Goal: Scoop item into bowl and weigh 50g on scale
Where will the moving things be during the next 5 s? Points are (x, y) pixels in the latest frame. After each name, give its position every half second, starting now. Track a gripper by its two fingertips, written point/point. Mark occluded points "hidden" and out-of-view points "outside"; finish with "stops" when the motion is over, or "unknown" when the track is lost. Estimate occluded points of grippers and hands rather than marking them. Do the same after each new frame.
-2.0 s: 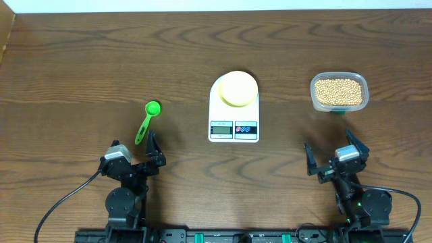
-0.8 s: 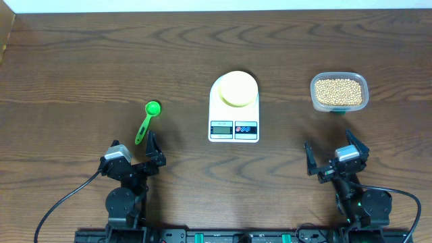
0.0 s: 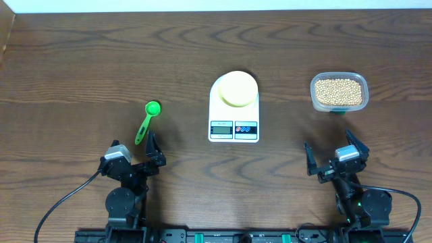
robot's left gripper: (118, 142)/(149, 133) (124, 141)/(155, 134) (135, 137)/(164, 134) (122, 131)/(157, 128) (125, 125)/(160, 120) (104, 121)/(137, 109) (109, 133)/(137, 118) (123, 135)/(147, 125) (130, 131)/(151, 124) (132, 127)/(152, 121) (136, 125)/(154, 122)

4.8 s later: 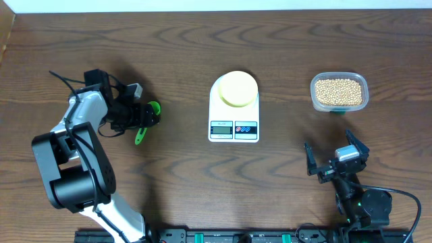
green measuring scoop: (149, 120) (149, 120) (149, 120) (149, 120) (147, 122) (147, 123) (149, 126) (149, 133) stops
robot's left gripper: (137, 125)/(157, 121) (134, 128)/(152, 125) (136, 129)/(151, 126) (141, 129)/(151, 128) (143, 129)/(150, 128) (144, 131)/(150, 130) (147, 122)/(152, 120) (138, 129)/(157, 122) (135, 142)/(152, 137) (143, 146)/(151, 143) (146, 145)/(150, 143)

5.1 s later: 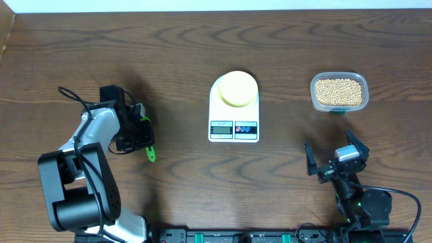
green measuring scoop: (147, 134) (152, 134) (166, 120) (179, 110) (197, 103) (211, 83) (225, 73) (243, 76) (262, 78) (268, 84) (269, 86)
robot's left gripper: (149, 144)/(151, 143) (154, 142)/(157, 141) (170, 124)/(172, 123) (183, 113)/(183, 110) (203, 113)/(203, 110) (216, 89)/(216, 87) (228, 79)/(229, 78) (262, 86)/(263, 83) (274, 86)/(274, 83) (277, 95)/(278, 92) (279, 97)/(280, 94)
robot's right gripper: (306, 143)/(343, 131) (306, 143)/(343, 131) (306, 143)/(343, 131) (306, 143)/(343, 131) (287, 159)/(316, 134) (300, 155)/(332, 129) (293, 153)/(310, 119) (301, 127)/(315, 111) (291, 117)/(305, 108) (281, 110)/(292, 102) (280, 105)/(286, 102)

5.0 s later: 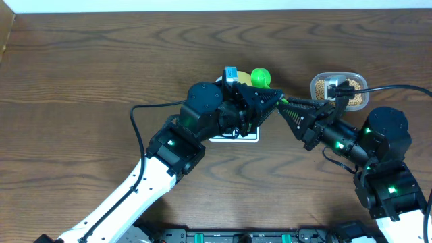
robot's left gripper: (279, 97)/(280, 94) (279, 97)/(280, 93) (278, 101)/(281, 89) (274, 94)/(276, 85) (274, 93)/(276, 85) (274, 90)/(275, 88) stops
robot's right gripper: (280, 105)/(286, 102) (284, 103)/(284, 103) (289, 99)/(289, 99) (291, 96)/(291, 96) (287, 100)/(287, 100) (285, 101)/(285, 101) (284, 102)/(284, 103) (284, 101)/(283, 104) (284, 99)/(283, 107) (285, 93)/(285, 102) (283, 90)/(282, 98)

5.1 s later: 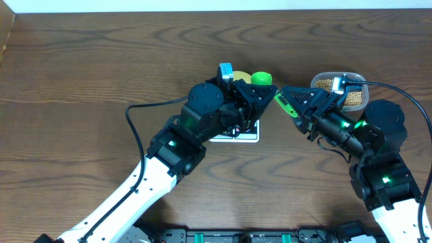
green measuring scoop: (271, 90) (271, 89) (271, 88) (272, 88) (275, 84) (302, 83) (331, 97) (326, 113) (323, 106) (322, 100) (336, 93)
robot's left gripper: (275, 89)/(275, 88) (276, 87)/(276, 86) (276, 87)/(276, 86) (276, 87)/(276, 86) (273, 96)/(279, 77) (257, 109)/(270, 88) (215, 114)/(234, 99) (163, 115)/(180, 98) (143, 134)/(162, 109) stops
robot's right gripper: (283, 90)/(282, 97) (281, 92)/(280, 99) (280, 94)/(280, 98) (280, 96)/(280, 97) (282, 94)/(282, 94) (308, 93)/(308, 93) (331, 105)/(331, 105) (326, 118)/(326, 118) (324, 118)/(324, 118) (324, 107)/(324, 107) (324, 110)/(324, 110)

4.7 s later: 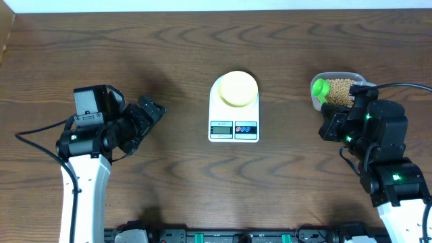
green measuring scoop: (323, 97) (345, 90) (370, 86) (389, 84) hidden (431, 70) (424, 71) (412, 72) (408, 72) (406, 71) (404, 71)
robot's left gripper: (143, 134)/(162, 109) (144, 134)/(162, 109) (143, 134)/(162, 109) (143, 134)/(162, 109) (143, 134)/(162, 109) (143, 134)/(162, 109) (144, 129)/(161, 104) (170, 133)/(198, 124) (164, 128)/(194, 125) (191, 129)/(193, 129) (216, 128)/(217, 128)
robot's right gripper: (325, 106)/(325, 106) (332, 107)/(332, 107) (367, 96)/(367, 96) (405, 88)/(405, 88) outside (428, 78)/(428, 78) (421, 77)/(421, 77) (407, 84)/(407, 84) (406, 84)/(406, 84) (402, 83)/(402, 83) (402, 83)/(402, 83)

